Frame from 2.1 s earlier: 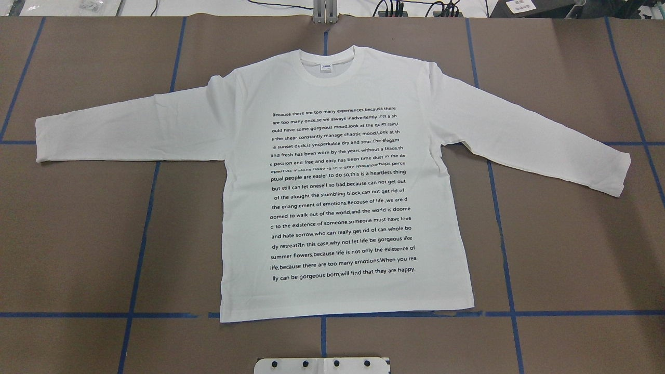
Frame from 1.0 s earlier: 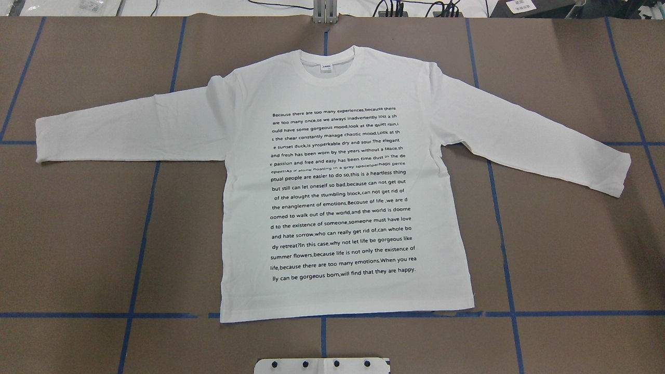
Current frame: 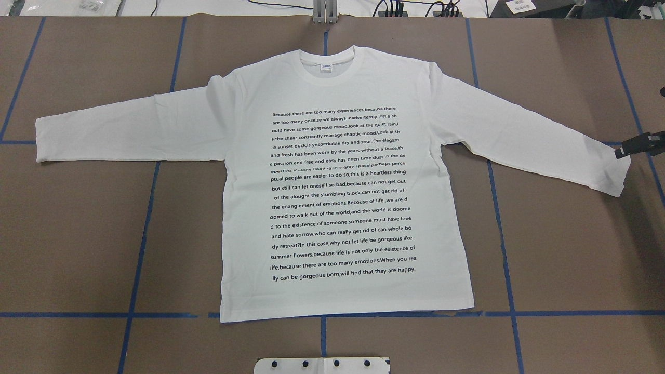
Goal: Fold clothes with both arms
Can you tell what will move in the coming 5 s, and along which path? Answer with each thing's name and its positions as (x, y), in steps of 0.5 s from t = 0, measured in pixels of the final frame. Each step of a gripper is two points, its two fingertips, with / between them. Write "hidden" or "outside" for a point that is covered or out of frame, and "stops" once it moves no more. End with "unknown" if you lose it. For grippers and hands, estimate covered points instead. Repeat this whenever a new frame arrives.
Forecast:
white long-sleeve printed shirt: (334, 175) (334, 175) (334, 175) (334, 175) (334, 174) (334, 173) (329, 173) (320, 176) (317, 178) stops
robot's right gripper: (617, 154)/(649, 151) (610, 162)/(640, 159) (609, 163)/(635, 161) (610, 157)/(619, 157) (610, 147)/(610, 147) (602, 115)/(603, 115) (555, 73)/(556, 73) (446, 64)/(447, 64) (335, 59)/(336, 59) (288, 88)/(289, 88) (265, 91)/(266, 92)

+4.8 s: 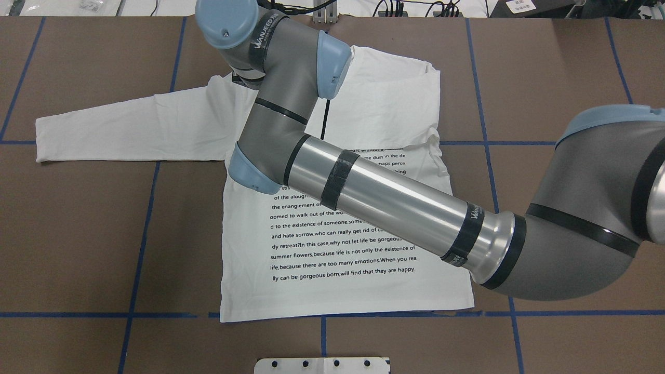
robot's left gripper: outside outside outside outside outside outside/(28, 151) (20, 151)/(46, 157) (28, 152)/(51, 156) (34, 157)/(53, 161) (43, 159)/(52, 161) (57, 143)/(58, 143)
robot's right gripper: (273, 92)/(274, 92) (245, 87)/(271, 90) (263, 56)/(306, 59) (367, 37)/(410, 32) (499, 43)/(538, 31) (573, 76)/(611, 65) (607, 93)/(646, 82) (610, 95)/(650, 84) stops

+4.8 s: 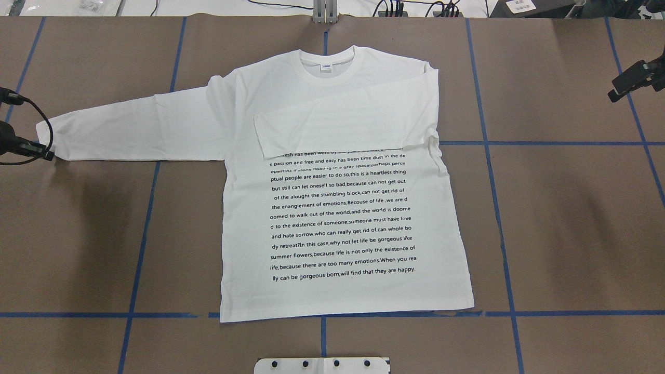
white long-sleeve printed shirt: (315, 180) (320, 180) (326, 180) (331, 181) (335, 184) stops
robot's left gripper: (51, 155)/(52, 155) (62, 116)/(63, 116) (95, 56)/(96, 56) (168, 33)/(169, 32) (246, 48)/(247, 47) (306, 74)/(307, 74) (353, 114)/(354, 114) (366, 151)/(369, 151) (345, 165)/(381, 162) (258, 122)/(296, 128) (149, 75)/(183, 91)
robot's right gripper: (612, 98)/(652, 88) (612, 98)/(652, 88) (612, 98)/(652, 88) (612, 98)/(652, 88) (611, 98)/(651, 88) (610, 99)/(650, 90) (610, 99)/(650, 90) (610, 100)/(649, 91) (581, 95)/(621, 88) (488, 93)/(529, 87) (387, 103)/(428, 100)

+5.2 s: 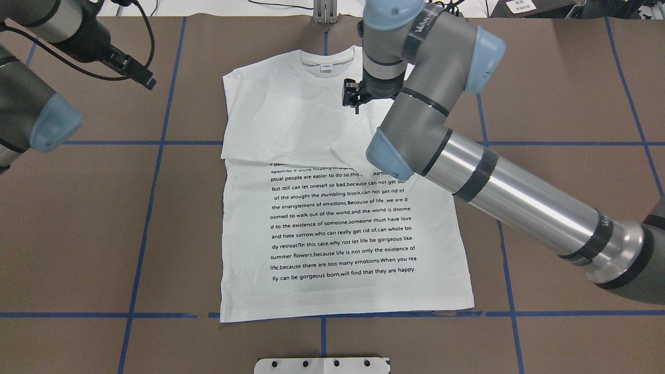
robot's left gripper: (119, 67)/(151, 85) (104, 65)/(135, 85) stops
robot's right gripper: (357, 111)/(397, 109) (328, 133)/(361, 130) (326, 140)/(352, 137) (323, 141)/(345, 139) (324, 142)/(342, 141) (332, 142)/(332, 142) (348, 130)/(348, 130) (361, 123)/(361, 123) (329, 136)/(348, 134) (325, 145)/(343, 142) (328, 146)/(343, 144)

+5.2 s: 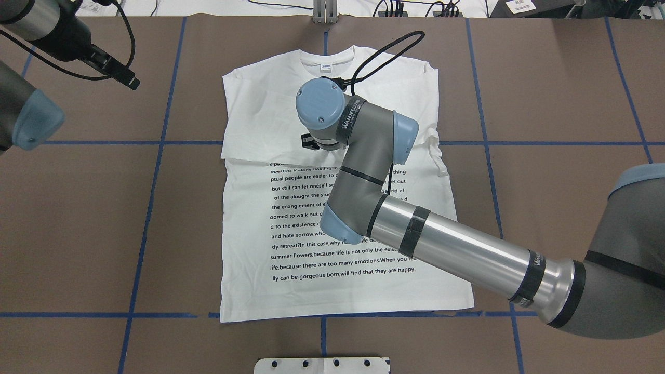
robot's left gripper: (105, 66)/(136, 85) (105, 66)/(136, 86) (106, 67)/(137, 86) (106, 66)/(137, 86) (106, 66)/(137, 86) (106, 66)/(137, 85) (106, 70)/(141, 85) (107, 121)/(145, 128) (146, 194)/(182, 195) (188, 267)/(225, 264) (201, 300)/(238, 296)
robot's right gripper: (328, 147)/(343, 145) (335, 147)/(338, 147) (338, 143)/(338, 143) (379, 135)/(379, 135) (410, 138)/(411, 138) (413, 136)/(415, 136) (396, 138)/(425, 133) (417, 178)/(458, 176) (426, 229)/(465, 230) (448, 252)/(488, 253) (467, 263)/(508, 263)

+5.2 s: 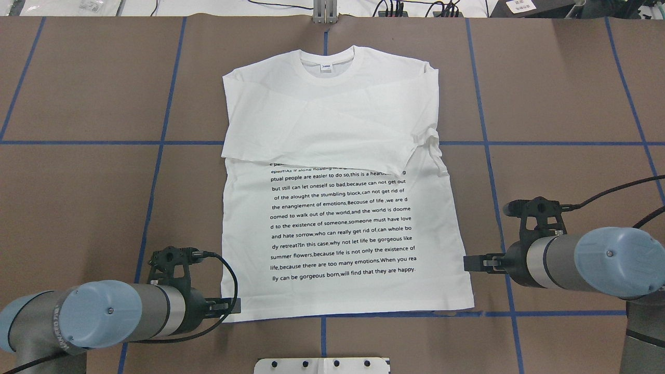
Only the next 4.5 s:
robot's left gripper: (204, 307)/(238, 304) (213, 315)/(238, 313) (226, 315)/(233, 315) (232, 314)/(233, 314) (239, 311)/(240, 311) stops
robot's right gripper: (468, 263)/(509, 263) (468, 263)/(510, 263) (468, 263)/(510, 263) (473, 264)/(514, 265) (479, 278)/(519, 278) (453, 291)/(489, 294) (451, 294)/(478, 296) (454, 300)/(479, 301) (458, 303)/(473, 303) (469, 307)/(470, 307)

